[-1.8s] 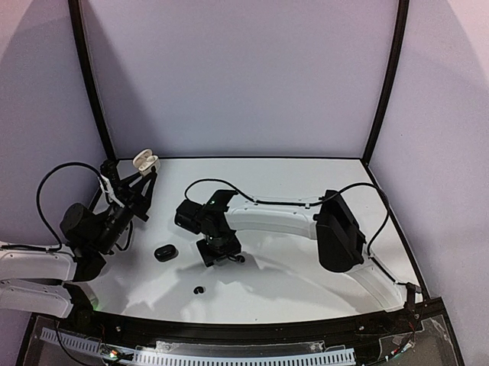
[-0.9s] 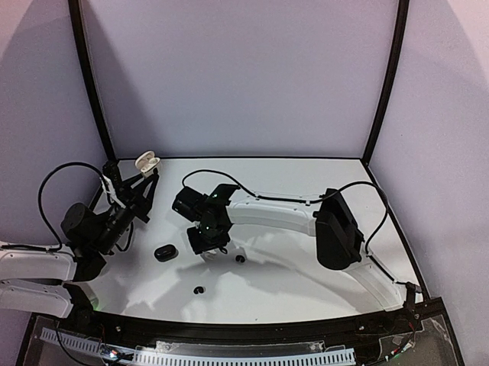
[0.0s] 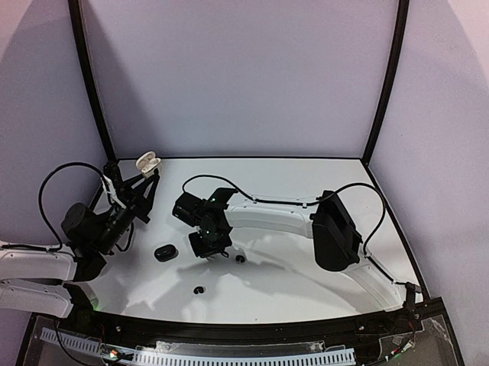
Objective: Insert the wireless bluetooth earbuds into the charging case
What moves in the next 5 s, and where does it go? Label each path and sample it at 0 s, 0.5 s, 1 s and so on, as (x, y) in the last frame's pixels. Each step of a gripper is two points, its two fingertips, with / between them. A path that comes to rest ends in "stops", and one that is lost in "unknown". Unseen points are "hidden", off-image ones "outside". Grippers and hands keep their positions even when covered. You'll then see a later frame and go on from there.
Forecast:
white charging case: (149, 164) (149, 164) (150, 164) (156, 164) (159, 162) (159, 161) (160, 160) stops
left gripper: (147, 172)/(156, 171) (147, 172)/(156, 171) (149, 172)/(157, 171) (155, 172)/(163, 171) (158, 169)/(167, 169) (158, 168)/(167, 169) stops
right gripper: (202, 257)/(212, 255) (204, 259)/(212, 257) (206, 249)/(213, 247) (184, 151)/(189, 148) (154, 127)/(160, 123) (145, 144)/(152, 138) (148, 149)/(154, 143) (151, 152)/(157, 147) (152, 155)/(158, 151) (153, 156)/(159, 152) (156, 158)/(161, 154)

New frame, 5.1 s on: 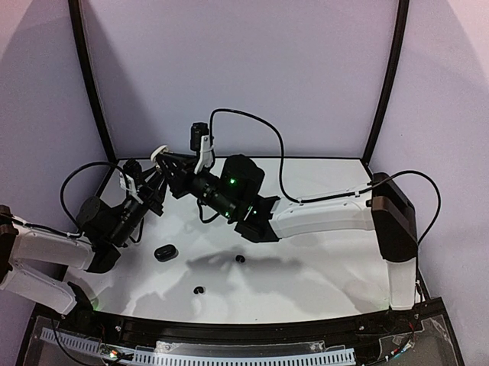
white charging case: (163, 158) (163, 158) (163, 158) (163, 158) (162, 158) (163, 159) (172, 170) (181, 181) (190, 181) (192, 173) (190, 166)
left gripper: (160, 165)/(169, 166) (160, 165)/(169, 166) (160, 165)/(169, 166) (160, 165)/(169, 166) (160, 165)/(168, 166) (161, 166)/(168, 166) (168, 176)/(177, 180) (175, 187)/(186, 194) (183, 184)/(194, 192) (186, 176)/(194, 182) (184, 170)/(191, 173)
right gripper: (157, 159)/(162, 154) (156, 159)/(161, 154) (155, 159)/(161, 154) (155, 159)/(160, 154) (154, 158)/(161, 152) (151, 155)/(162, 148) (166, 141)/(173, 136) (180, 128)/(184, 124) (184, 155)/(193, 148) (191, 167)/(202, 154) (195, 164)/(202, 151)

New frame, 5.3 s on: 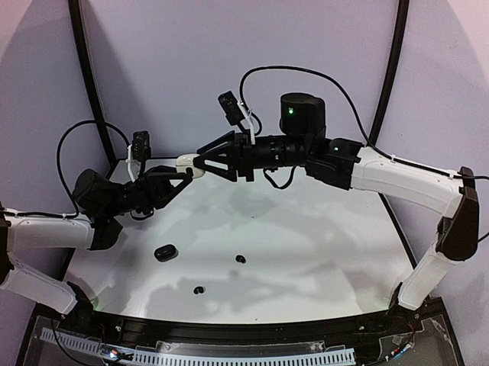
white charging case: (190, 166) (191, 167) (209, 161) (266, 171) (303, 188) (306, 198) (310, 199) stops
left gripper: (183, 170)/(191, 172) (184, 171)/(192, 174) (192, 166)/(193, 178) (191, 166)/(193, 182) (189, 168)/(194, 185) (189, 169)/(195, 186) (189, 170)/(195, 186) (189, 176)/(199, 194) (174, 213)/(189, 224) (157, 243)/(170, 253) (155, 241)/(161, 259)
right gripper: (193, 162)/(198, 152) (193, 164)/(198, 157) (211, 159)/(216, 152) (268, 168)/(272, 163) (305, 183)/(308, 180) (307, 193)/(310, 190) (311, 195)/(316, 194) (313, 189)/(324, 193) (303, 166)/(318, 170) (280, 154)/(294, 157) (260, 162)/(272, 165)

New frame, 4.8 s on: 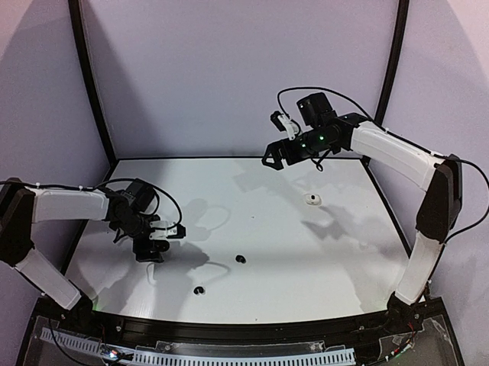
black charging case: (159, 246) (159, 246) (160, 246) (176, 223) (205, 199) (206, 205) (206, 209) (204, 206) (206, 184) (223, 153) (218, 145)
left gripper: (154, 242)/(164, 261) (157, 238)/(155, 256) (161, 241)/(159, 253) (175, 220)/(172, 231) (202, 197)/(198, 208) (204, 201)/(200, 213) (204, 204)/(200, 216) (203, 200)/(195, 219) (200, 179)/(186, 212) (192, 153)/(189, 185) (201, 152)/(200, 174)
right gripper: (262, 162)/(274, 165) (258, 163)/(269, 166) (254, 168)/(266, 171) (237, 170)/(252, 142) (206, 206)/(200, 162) (207, 215)/(201, 185) (204, 214)/(201, 196) (204, 208)/(202, 198) (210, 188)/(212, 179) (226, 160)/(231, 148) (221, 152)/(227, 140)

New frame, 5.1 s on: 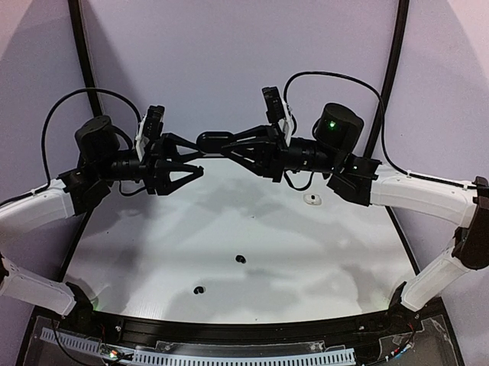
black charging case: (216, 143) (211, 146) (211, 157) (212, 172) (212, 171) (212, 168) (200, 149) (195, 134) (195, 133) (200, 136) (206, 140)
left gripper: (204, 152)/(203, 171) (204, 145)/(206, 169) (208, 152)/(208, 176) (210, 160)/(209, 181) (211, 162)/(209, 179) (211, 164)/(210, 176) (196, 146)/(202, 158) (190, 133)/(198, 144) (189, 132)/(197, 143) (195, 136)/(200, 154) (202, 142)/(204, 167)
right gripper: (220, 150)/(225, 138) (215, 153)/(219, 142) (214, 163)/(217, 152) (216, 177)/(219, 165) (216, 176)/(219, 164) (216, 174)/(220, 161) (237, 160)/(243, 138) (219, 147)/(222, 127) (201, 138)/(205, 125) (202, 139)/(206, 130) (207, 142)/(212, 133)

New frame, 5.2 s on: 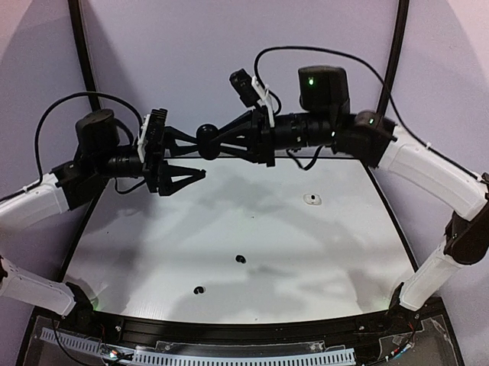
black charging case: (209, 142) (215, 183) (214, 184) (213, 185) (209, 179) (209, 168) (209, 161) (207, 170) (205, 183) (207, 180) (209, 176)
left gripper: (205, 144)/(206, 174) (214, 171)/(212, 192) (212, 175)/(212, 192) (210, 177)/(210, 190) (206, 172)/(208, 186) (204, 161)/(207, 175) (202, 155)/(207, 167) (202, 163)/(206, 176) (201, 175)/(204, 189) (202, 172)/(205, 186) (204, 169)/(205, 183)
right gripper: (210, 143)/(215, 135) (216, 182)/(219, 176) (215, 183)/(218, 178) (214, 185)/(217, 179) (226, 185)/(232, 164) (215, 175)/(221, 160) (207, 169)/(213, 158) (205, 178)/(211, 166) (204, 192)/(209, 179) (206, 188)/(211, 176) (207, 184)/(212, 173)

